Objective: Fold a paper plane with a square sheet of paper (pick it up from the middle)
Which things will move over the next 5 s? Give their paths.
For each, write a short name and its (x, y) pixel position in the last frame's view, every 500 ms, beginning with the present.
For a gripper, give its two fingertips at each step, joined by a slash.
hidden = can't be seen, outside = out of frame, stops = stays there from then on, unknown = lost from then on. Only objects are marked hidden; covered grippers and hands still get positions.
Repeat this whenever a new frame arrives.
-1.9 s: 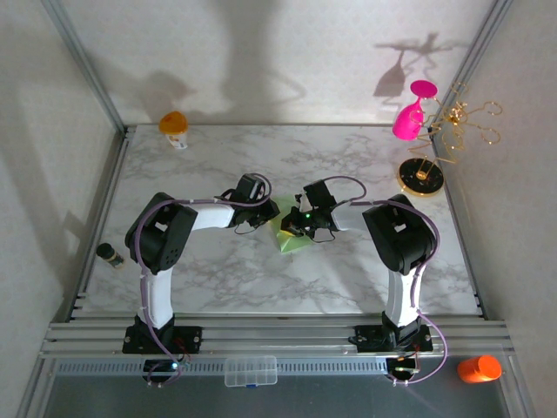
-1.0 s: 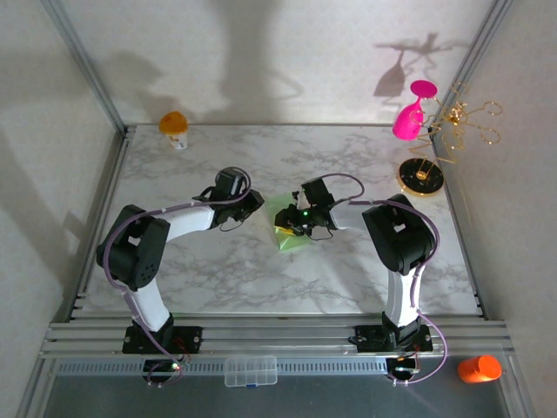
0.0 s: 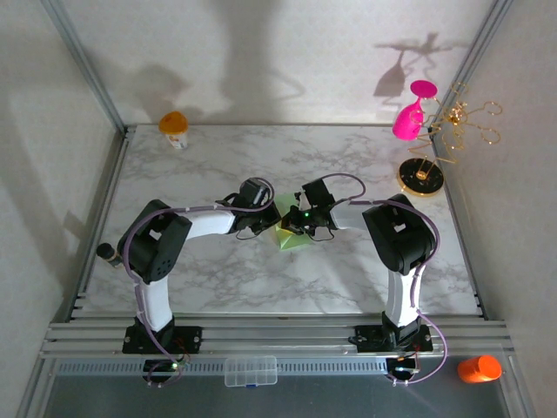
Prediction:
robot's left gripper: (278, 219)/(279, 219) (277, 221)/(277, 221) (276, 224)/(276, 224) (276, 224)/(276, 224) (278, 220)/(278, 220) (278, 216)/(278, 216) (287, 224)/(289, 223) (285, 235)/(287, 235) (284, 237)/(285, 237) (271, 246)/(271, 246) (283, 227)/(283, 227)
robot's right gripper: (282, 229)/(282, 229) (282, 229)/(282, 229) (282, 229)/(282, 229) (283, 224)/(284, 224) (291, 219)/(291, 219) (294, 223)/(294, 223) stops

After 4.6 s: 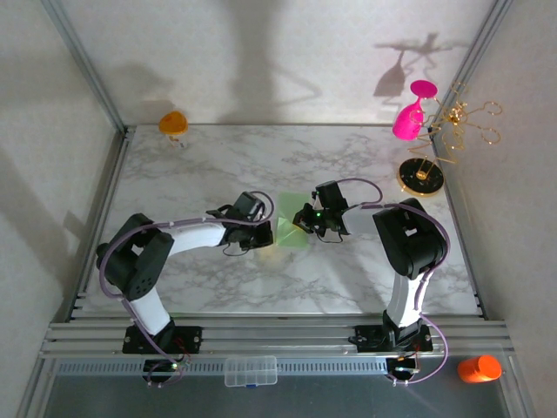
robot's left gripper: (270, 241)/(271, 241) (283, 231)/(283, 231) (283, 234)/(283, 234) (283, 234)/(283, 234) (281, 238)/(281, 238) (279, 240)/(280, 240) (279, 240)/(280, 240) (279, 239)/(280, 239) (284, 218)/(289, 216) (283, 218)/(284, 217) (281, 220)/(282, 220)
robot's right gripper: (295, 224)/(295, 224) (294, 224)/(295, 224) (294, 219)/(295, 219) (288, 228)/(289, 228) (288, 229)/(289, 229) (286, 231)/(287, 231) (288, 232)/(288, 232) (316, 210)/(316, 210) (312, 211)/(318, 217) (302, 215)/(308, 222) (297, 224)/(304, 231)

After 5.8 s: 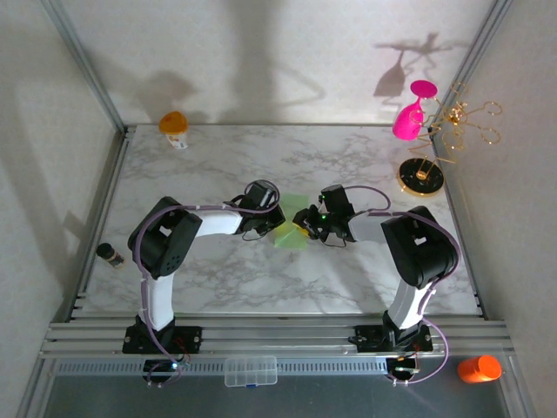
light green folded paper: (292, 221) (292, 221) (293, 220) (293, 213) (285, 197) (278, 195) (271, 193) (264, 192) (258, 196) (254, 202) (254, 206)
robot's left gripper: (281, 220)/(282, 220) (281, 220)/(282, 220) (281, 220)/(282, 220) (259, 199)/(269, 190) (265, 209)/(276, 194) (276, 205)/(281, 196) (278, 199)/(280, 197) (265, 191)/(265, 191) (242, 187)/(243, 187) (260, 210)/(271, 211) (235, 197)/(254, 187)
robot's right gripper: (294, 223)/(298, 228) (291, 223)/(295, 227) (290, 226)/(292, 227) (292, 212)/(292, 212) (287, 198)/(288, 198) (287, 193)/(287, 193) (288, 198)/(289, 200) (308, 186)/(321, 194) (325, 182)/(343, 190) (330, 191)/(348, 200) (306, 199)/(326, 208)

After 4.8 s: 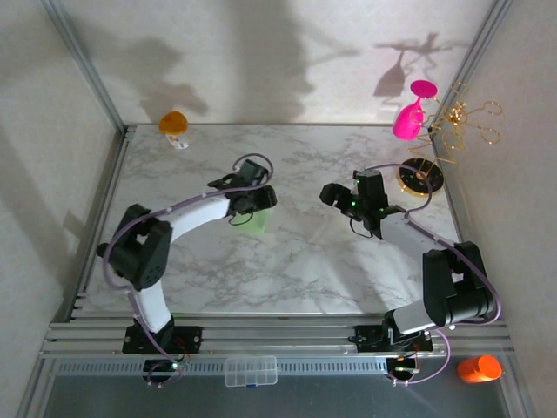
light green folded paper: (254, 206) (254, 206) (253, 207) (260, 213) (276, 223) stops
robot's left gripper: (255, 204)/(271, 199) (197, 209)/(220, 191) (179, 209)/(200, 190) (182, 213)/(203, 196) (187, 215)/(208, 199) (204, 222)/(222, 205) (234, 237)/(247, 223) (256, 251)/(266, 241) (264, 249)/(269, 244) (266, 239)/(269, 236) (267, 237)/(269, 234)
robot's right gripper: (324, 194)/(342, 204) (271, 205)/(289, 211) (236, 206)/(251, 212) (244, 217)/(259, 222) (264, 234)/(280, 235) (267, 222)/(282, 227) (278, 220)/(291, 226) (284, 230)/(294, 235) stops

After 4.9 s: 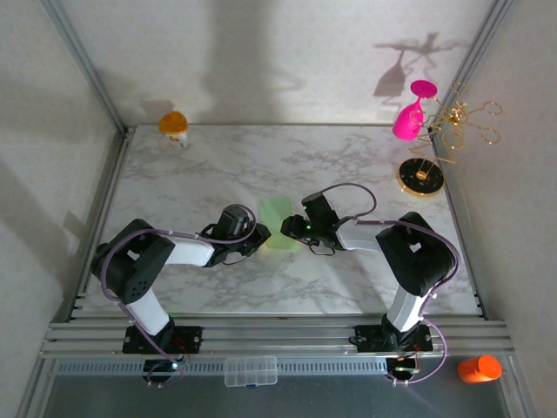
light green folded paper: (278, 223) (281, 224) (283, 222) (282, 222) (282, 222) (281, 222) (277, 233) stops
robot's left gripper: (267, 237)/(269, 234) (270, 235)/(270, 234) (272, 230)/(272, 230) (272, 230)/(272, 230) (273, 230)/(273, 230) (267, 232)/(270, 228) (258, 210)/(263, 204) (274, 220)/(276, 219) stops
robot's right gripper: (284, 230)/(294, 235) (283, 217)/(301, 219) (285, 227)/(301, 214) (275, 249)/(287, 230) (276, 243)/(283, 230) (276, 239)/(277, 236) (270, 251)/(270, 250) (268, 251)/(268, 251) (270, 243)/(271, 242) (275, 241)/(275, 241) (277, 241)/(278, 241)

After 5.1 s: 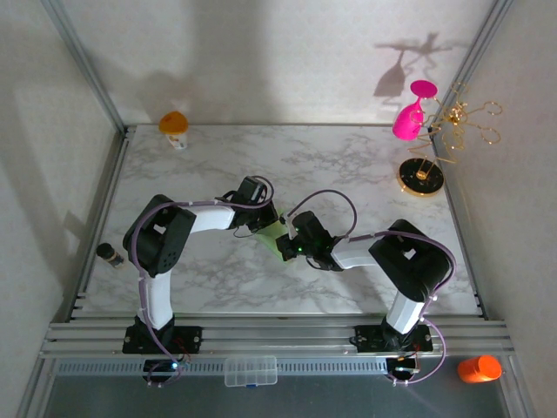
robot's left gripper: (276, 219)/(276, 219) (276, 219)/(276, 219) (269, 215)/(271, 213) (270, 233)/(272, 231) (271, 237)/(273, 236) (269, 241)/(271, 239) stops

